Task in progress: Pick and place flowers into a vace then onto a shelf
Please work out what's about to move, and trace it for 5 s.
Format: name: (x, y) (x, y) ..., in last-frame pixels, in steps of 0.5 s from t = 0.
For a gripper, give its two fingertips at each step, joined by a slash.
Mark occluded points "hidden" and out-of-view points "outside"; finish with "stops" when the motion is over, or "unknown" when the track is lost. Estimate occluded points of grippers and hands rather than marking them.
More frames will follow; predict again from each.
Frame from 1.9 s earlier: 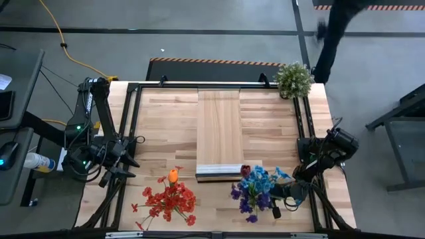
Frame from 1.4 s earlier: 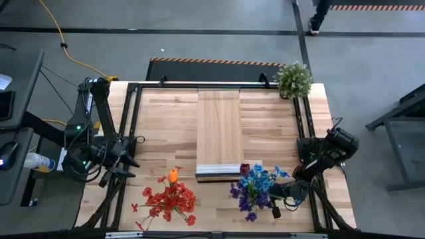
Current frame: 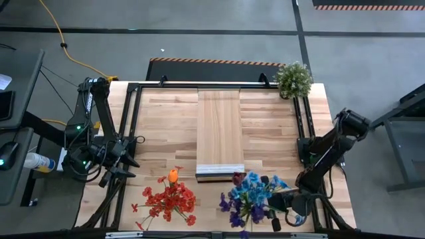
glass vase with blue and purple flowers: (252, 202) (245, 177) (238, 153) (232, 128) (233, 101) (235, 74) (235, 59) (234, 62) (226, 65) (222, 67) (220, 67)
robot's right gripper: (248, 212)/(246, 203) (242, 205)/(241, 195) (233, 184)/(235, 173) (224, 149)/(227, 140) (224, 118)/(229, 110) (236, 94)/(242, 87) (228, 88)/(233, 83) (225, 90)/(229, 84) (218, 93)/(222, 87) stops

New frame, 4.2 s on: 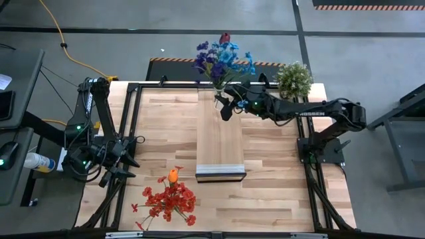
robot's right gripper: (216, 94)/(220, 89) (216, 92)/(220, 87) (215, 94)/(219, 88) (212, 94)/(216, 89) (212, 96)/(217, 90) (212, 96)/(217, 90) (212, 97)/(218, 90) (211, 99)/(217, 92) stops

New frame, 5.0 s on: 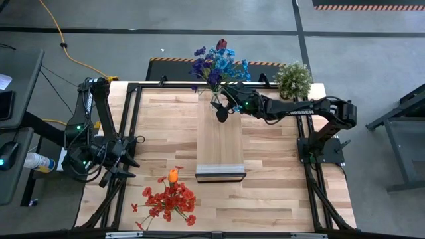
robot's left gripper: (139, 167)/(134, 178) (139, 167)/(134, 178) (139, 167)/(134, 178) (139, 167)/(134, 178) (139, 167)/(134, 178) (139, 167)/(134, 178) (139, 167)/(134, 178) (139, 167)/(134, 178) (139, 167)/(134, 178) (139, 167)/(134, 178) (143, 159)/(139, 169)
robot's right gripper: (210, 101)/(218, 91) (210, 102)/(219, 91) (210, 103)/(219, 90) (215, 102)/(224, 89) (219, 102)/(228, 88) (222, 107)/(230, 92) (234, 110)/(242, 96) (245, 115)/(253, 101) (248, 127)/(252, 110) (250, 130)/(250, 111) (255, 135)/(252, 114)

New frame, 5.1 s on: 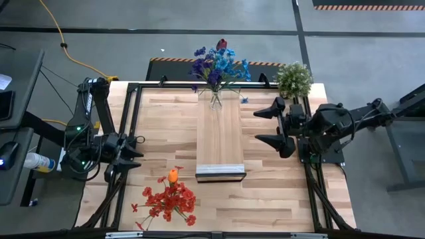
robot's left gripper: (143, 157)/(140, 167) (143, 158)/(139, 168) (132, 188)/(129, 198) (136, 194)/(134, 205) (140, 197)/(139, 208) (144, 195)/(144, 206) (150, 196)/(152, 205) (152, 191)/(154, 200) (154, 188)/(157, 197) (158, 196)/(160, 205) (163, 199)/(164, 209)
robot's right gripper: (256, 135)/(253, 114) (258, 136)/(254, 114) (259, 135)/(255, 114) (259, 135)/(255, 113) (259, 135)/(255, 113) (259, 135)/(255, 113) (260, 136)/(255, 114) (265, 135)/(259, 113) stops

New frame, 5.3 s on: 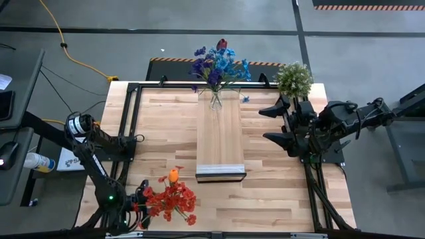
robot's left gripper: (165, 198)/(166, 209) (165, 198)/(166, 209) (164, 198)/(166, 208) (164, 195)/(166, 210) (162, 198)/(164, 214) (164, 192)/(166, 208) (165, 192)/(167, 208) (169, 189)/(171, 205) (169, 193)/(171, 209) (173, 188)/(176, 205) (168, 196)/(170, 211)

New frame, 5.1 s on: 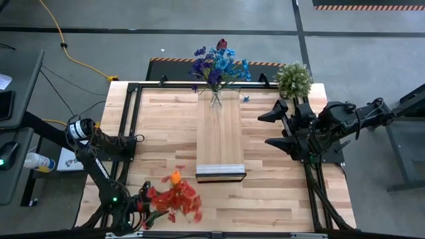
robot's left gripper: (166, 197)/(168, 213) (166, 196)/(168, 212) (166, 190)/(169, 206) (166, 189)/(169, 207) (167, 189)/(170, 206) (168, 194)/(170, 212) (169, 191)/(171, 209) (170, 188)/(173, 206) stops
robot's right gripper: (266, 140)/(258, 119) (265, 138)/(258, 117) (265, 138)/(257, 117) (265, 138)/(257, 117) (265, 138)/(257, 118) (263, 140)/(256, 119) (263, 140)/(256, 119) (263, 140)/(256, 120) (258, 143)/(251, 122) stops

